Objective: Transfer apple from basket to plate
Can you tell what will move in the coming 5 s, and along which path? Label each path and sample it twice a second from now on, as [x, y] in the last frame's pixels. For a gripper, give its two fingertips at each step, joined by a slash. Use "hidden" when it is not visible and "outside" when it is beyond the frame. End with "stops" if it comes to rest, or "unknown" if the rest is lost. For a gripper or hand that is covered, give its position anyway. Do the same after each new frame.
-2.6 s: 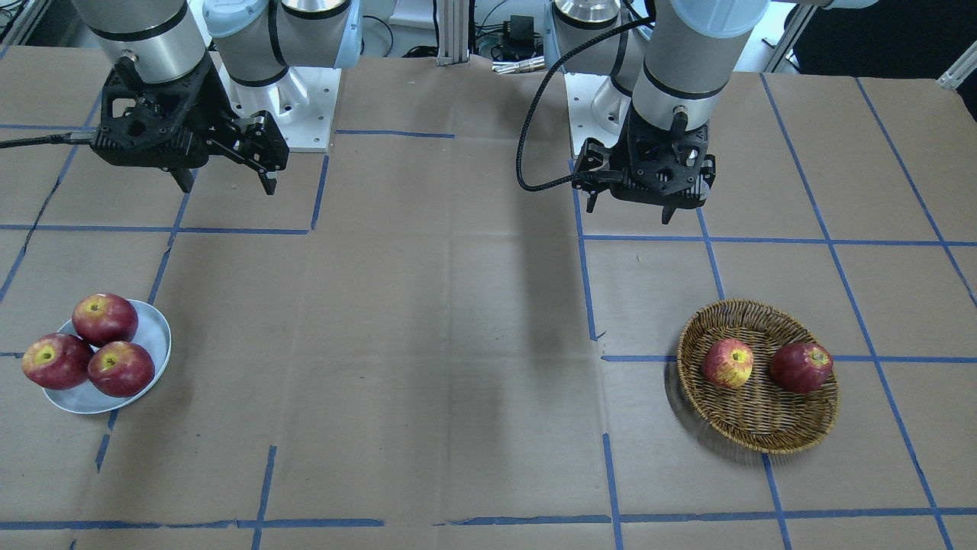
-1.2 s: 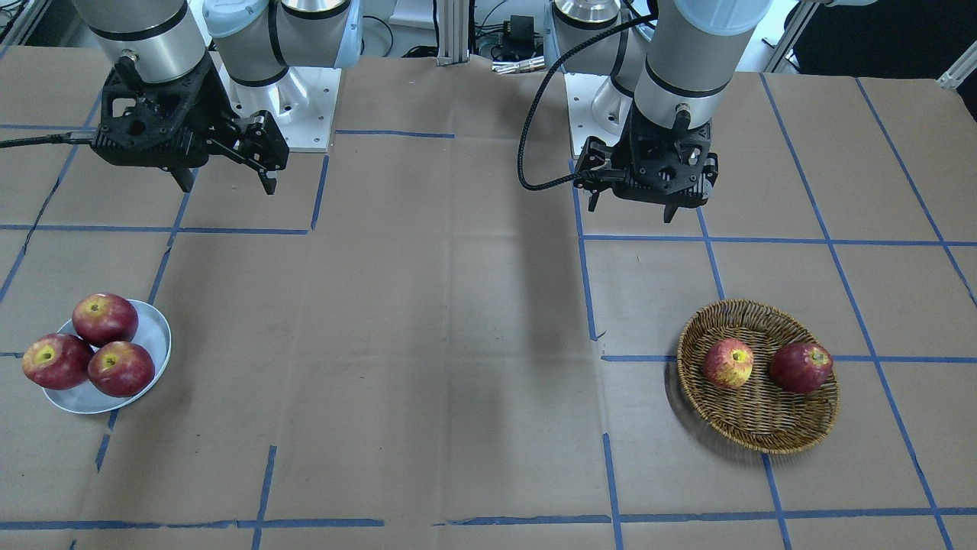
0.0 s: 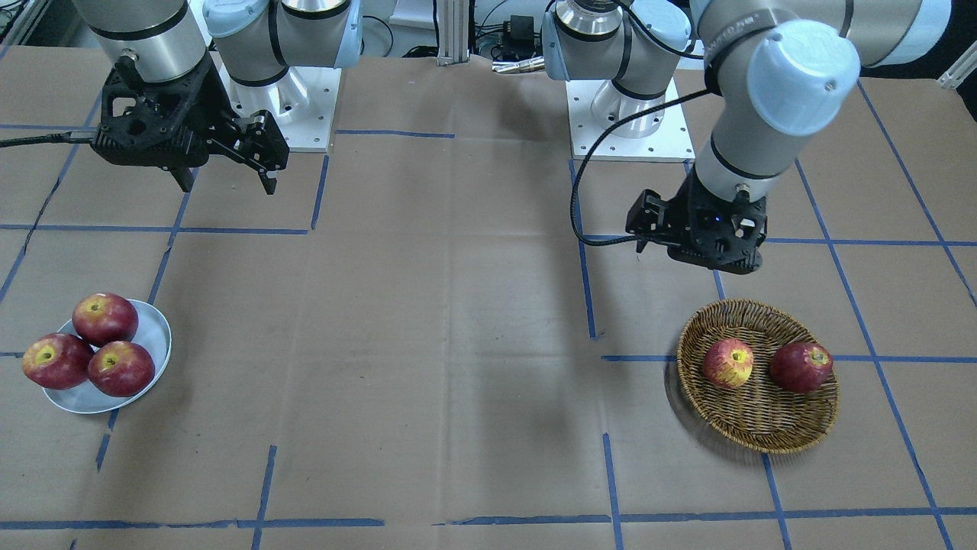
red-yellow apple: [728, 364] [728, 364] [728, 363] [721, 360] [714, 357] [675, 349] [574, 334] [504, 327] [474, 332] [443, 336] [443, 336]
robot's left gripper: [705, 261]/[640, 246] [760, 338]/[700, 320] [765, 364]/[708, 346] [754, 370]/[703, 353] [747, 369]/[713, 358] [693, 342]/[656, 335] [582, 323]/[546, 320] [507, 327]/[473, 324] [469, 333]/[436, 330] [462, 336]/[428, 333] [469, 334]/[419, 330]

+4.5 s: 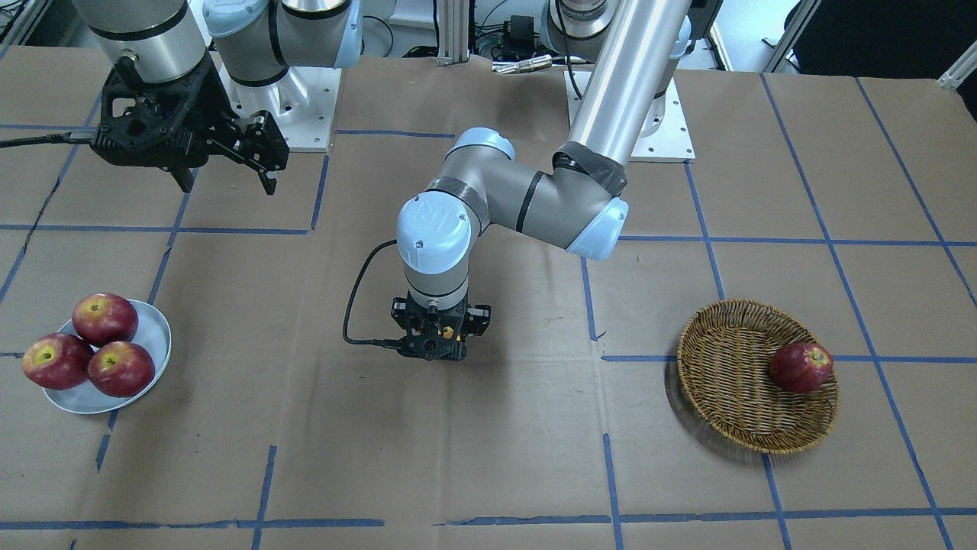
red-yellow apple: [443, 336] [443, 336] [443, 336] [443, 336] [443, 336] [443, 336] [443, 336] hidden hidden hidden [340, 325]
robot's left gripper: [462, 336]/[428, 333] [469, 334]/[419, 329] [528, 289]/[465, 282] [660, 210]/[589, 198] [681, 179]/[610, 165] stops
robot's right gripper: [269, 189]/[194, 187] [269, 189]/[194, 187] [270, 189]/[194, 187] [288, 217]/[213, 213] [383, 266]/[313, 261] [459, 317]/[397, 310] [473, 339]/[416, 332] [467, 338]/[413, 332] [462, 344]/[419, 339] [452, 343]/[418, 339] [352, 320]/[313, 315]

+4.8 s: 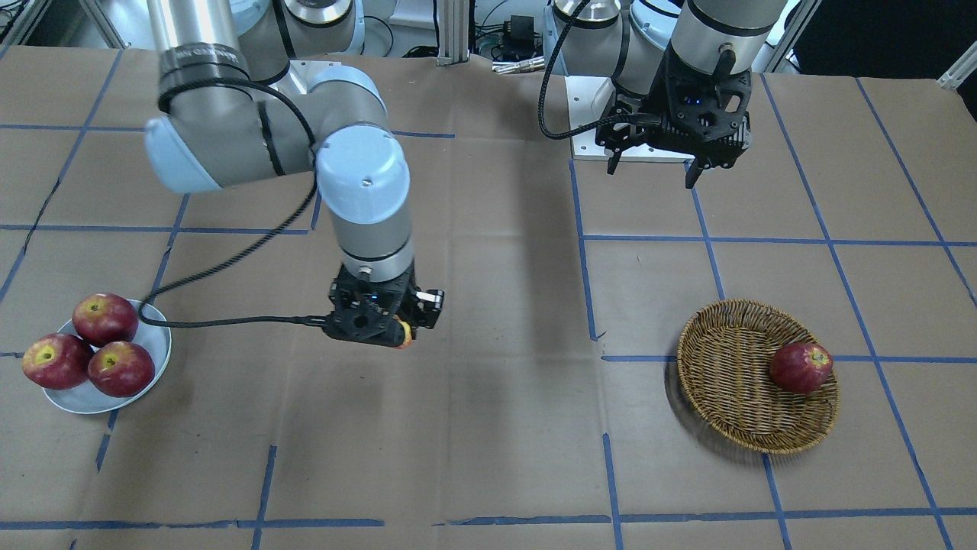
red-yellow apple: [394, 327] [268, 322] [142, 317] [51, 316] [59, 327] [66, 334] stops
robot's right gripper: [414, 331]/[378, 326] [252, 311]/[210, 307] [105, 304]/[61, 305] [88, 318]/[47, 322] [97, 334]/[58, 338] [94, 338]/[39, 343] [85, 333]/[9, 340] [160, 263]/[83, 263] [268, 204]/[195, 203] [278, 198]/[204, 198] [276, 198]/[202, 198]

